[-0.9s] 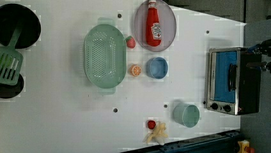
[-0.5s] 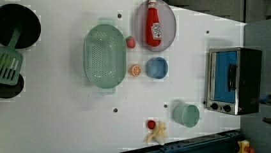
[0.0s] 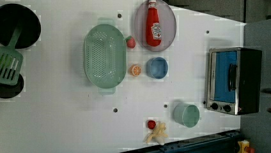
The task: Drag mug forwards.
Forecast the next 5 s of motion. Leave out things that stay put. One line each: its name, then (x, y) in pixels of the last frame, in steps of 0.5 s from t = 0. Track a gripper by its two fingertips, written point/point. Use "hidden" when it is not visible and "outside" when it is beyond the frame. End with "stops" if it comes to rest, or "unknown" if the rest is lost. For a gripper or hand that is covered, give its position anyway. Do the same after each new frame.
black robot gripper: (260, 91)/(267, 110) (209, 87)/(212, 105) (200, 84)/(203, 101) (191, 87)/(194, 102) (184, 89)/(186, 96) (184, 84)/(185, 87) (186, 74)/(187, 77) (189, 57)/(190, 61) (189, 44)/(190, 48) (187, 36)/(188, 40) (186, 28)/(186, 34)

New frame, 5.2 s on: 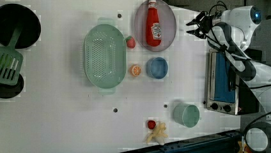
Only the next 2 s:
black robot gripper: (186, 25)/(186, 32) (191, 19)/(192, 37) (211, 34)/(212, 55) (232, 50)/(232, 73) (242, 57)/(243, 82)

